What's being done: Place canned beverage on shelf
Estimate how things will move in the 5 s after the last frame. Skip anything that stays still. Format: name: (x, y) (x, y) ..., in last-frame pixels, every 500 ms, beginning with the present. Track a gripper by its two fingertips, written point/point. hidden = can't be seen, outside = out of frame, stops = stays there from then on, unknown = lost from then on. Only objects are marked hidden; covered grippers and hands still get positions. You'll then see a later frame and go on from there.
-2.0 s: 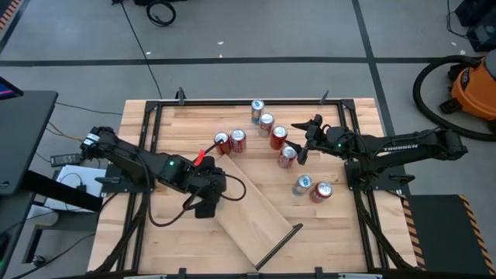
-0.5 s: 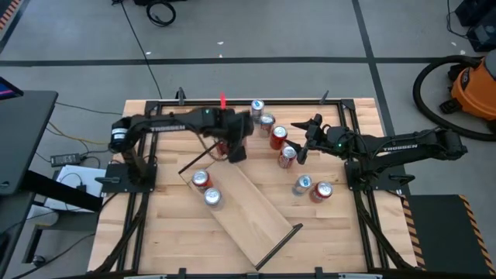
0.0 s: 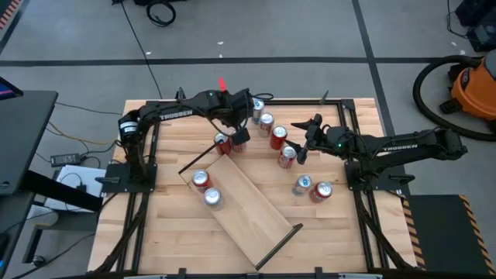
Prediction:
red and silver soda can: (239, 141) (239, 141) (239, 141) (239, 141) (239, 141) (241, 136) (244, 129) hidden hidden hidden hidden
robot's left gripper: (239, 117)/(245, 133) (242, 122)/(247, 138) (238, 123)/(243, 139) (236, 126)/(241, 141) (237, 127)/(241, 140) (241, 127)/(245, 140) (247, 134)/(251, 149) (245, 168)/(250, 184) (239, 189)/(250, 203) (233, 204)/(248, 214) (228, 218)/(244, 225)
robot's right gripper: (284, 139)/(291, 124) (284, 139)/(291, 124) (284, 140)/(291, 124) (284, 140)/(291, 124) (284, 140)/(291, 124) (284, 140)/(291, 124) (284, 140)/(291, 124) (284, 140)/(291, 124) (284, 136)/(292, 120) (282, 144)/(289, 128) (282, 151)/(287, 134)

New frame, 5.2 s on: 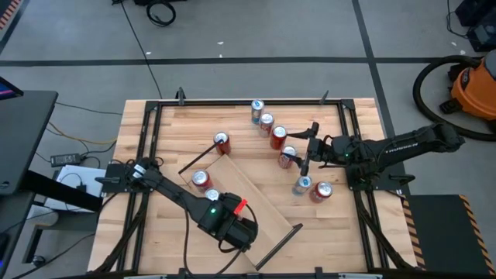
robot's left gripper: (226, 216)/(243, 223) (219, 211)/(235, 219) (216, 208)/(232, 215) (216, 206)/(233, 213) (219, 208)/(236, 216) (219, 208)/(235, 216) (217, 209)/(235, 218) (218, 209)/(235, 218) (218, 207)/(235, 217) (220, 204)/(237, 215) (230, 195)/(246, 208)

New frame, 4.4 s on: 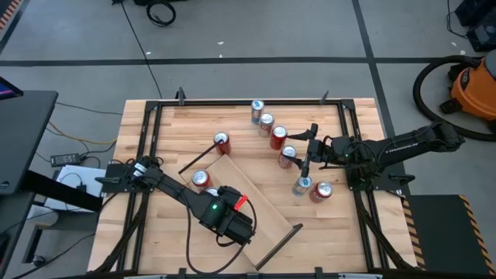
robot's left gripper: (219, 205)/(236, 215) (226, 197)/(242, 210) (239, 185)/(254, 199) (239, 136)/(250, 154) (249, 130)/(251, 148) (247, 134)/(248, 150) (233, 122)/(236, 138) (223, 123)/(226, 139) (219, 138)/(218, 155) (201, 131)/(203, 145) (201, 134)/(203, 146)
robot's right gripper: (282, 155)/(286, 137) (282, 155)/(286, 137) (282, 155)/(286, 137) (285, 165)/(288, 146) (294, 160)/(299, 144) (282, 148)/(289, 133) (274, 139)/(282, 125) (275, 151)/(284, 137) (277, 154)/(290, 138) (280, 157)/(291, 140) (283, 156)/(295, 140)

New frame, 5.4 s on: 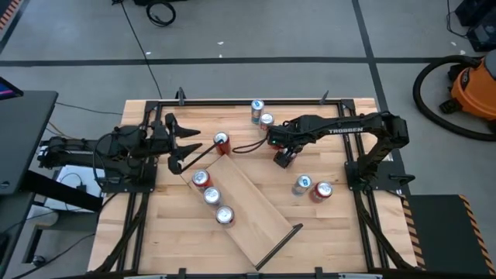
red and silver soda can: (287, 157) (286, 157) (284, 157) (267, 168) hidden hidden hidden hidden hidden hidden hidden
robot's left gripper: (201, 132)/(202, 143) (201, 144)/(201, 158) (199, 137)/(200, 151) (200, 140)/(201, 154) (191, 140)/(190, 153) (193, 142)/(193, 154) stops
robot's right gripper: (282, 158)/(294, 144) (282, 167)/(292, 155) (281, 164)/(290, 153) (261, 182)/(270, 168) (247, 202)/(254, 186) (244, 210)/(251, 193) (242, 209)/(250, 193) (242, 208)/(249, 191) (244, 210)/(251, 193) (242, 215)/(250, 196) (244, 207)/(253, 188)

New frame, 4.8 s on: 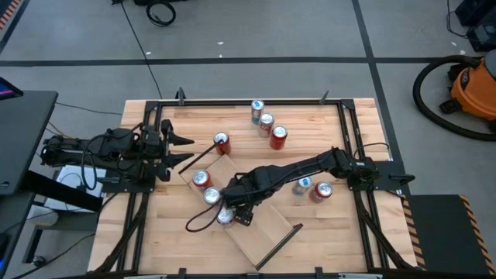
robot's left gripper: (195, 142)/(194, 154) (195, 142)/(194, 154) (195, 142)/(194, 154) (196, 148)/(195, 161) (195, 155)/(194, 168) stops
robot's right gripper: (243, 211)/(251, 192) (245, 194)/(254, 174) (255, 166)/(263, 148) (256, 131)/(265, 113) (258, 121)/(268, 104) (259, 123)/(269, 106) (258, 121)/(268, 104) (261, 119)/(272, 102) (261, 123)/(271, 107) (260, 123)/(271, 109) (263, 133)/(274, 120)

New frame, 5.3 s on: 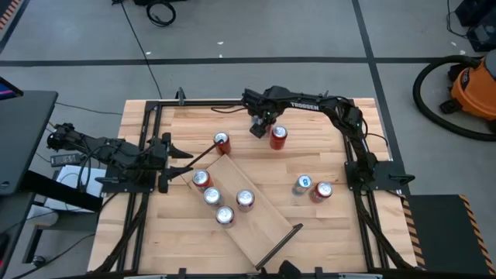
silver and orange soda can: (266, 125) (265, 126) (259, 133) hidden (239, 165) (235, 169) (234, 165) (234, 170) (236, 179) (236, 182) (236, 183)
robot's left gripper: (194, 157)/(194, 168) (194, 156)/(194, 168) (193, 153)/(194, 165) (193, 150)/(194, 162) (193, 138)/(195, 151) stops
robot's right gripper: (260, 131)/(270, 119) (261, 133)/(270, 121) (253, 142)/(262, 129) (245, 167)/(254, 153) (236, 174)/(245, 159) (233, 176)/(242, 161) (233, 164)/(242, 149) (236, 177)/(244, 162) (236, 184)/(241, 167) (237, 188)/(240, 172) (236, 190)/(238, 173)

